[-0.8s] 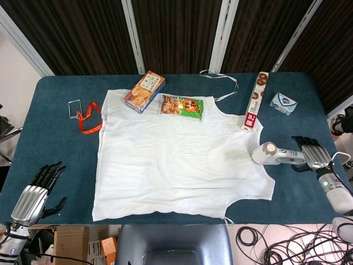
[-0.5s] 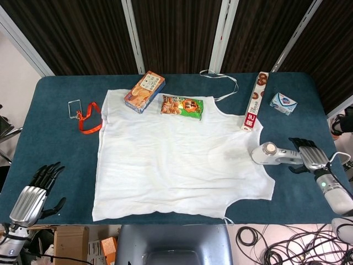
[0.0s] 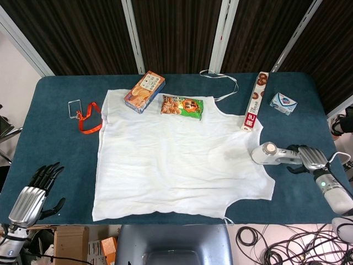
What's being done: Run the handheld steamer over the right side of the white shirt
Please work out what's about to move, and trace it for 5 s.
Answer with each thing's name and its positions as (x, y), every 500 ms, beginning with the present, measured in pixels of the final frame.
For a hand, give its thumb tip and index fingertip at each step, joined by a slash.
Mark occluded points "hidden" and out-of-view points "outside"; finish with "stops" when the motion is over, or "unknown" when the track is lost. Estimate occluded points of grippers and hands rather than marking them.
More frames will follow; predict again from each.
white handheld steamer: (275, 155) (275, 156) (275, 158) (273, 161) (270, 163) (266, 161) (254, 153) (234, 152) (213, 163) (203, 180) (204, 174)
right robot hand: (287, 167)/(287, 149) (285, 165)/(285, 150) (283, 164)/(283, 152) (279, 166)/(281, 155) (275, 168)/(278, 157) (271, 166)/(274, 155) (259, 158)/(263, 148) (240, 156)/(242, 145) (220, 167)/(220, 155) (210, 183)/(209, 171) (211, 178)/(210, 167)

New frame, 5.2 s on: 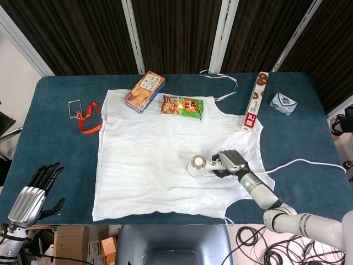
white handheld steamer: (206, 166) (223, 147) (224, 165) (227, 185) (242, 168) (258, 156) (274, 158) (276, 162) (278, 164) (284, 168) (295, 176)
right robot hand: (213, 171)/(212, 160) (228, 152)/(230, 141) (231, 168)/(231, 157) (236, 189)/(234, 177) (249, 173)/(249, 161) (264, 161)/(267, 151) (280, 163)/(284, 153) (282, 167)/(285, 156) (287, 172)/(287, 155) (297, 177)/(297, 147) (317, 184)/(317, 152)

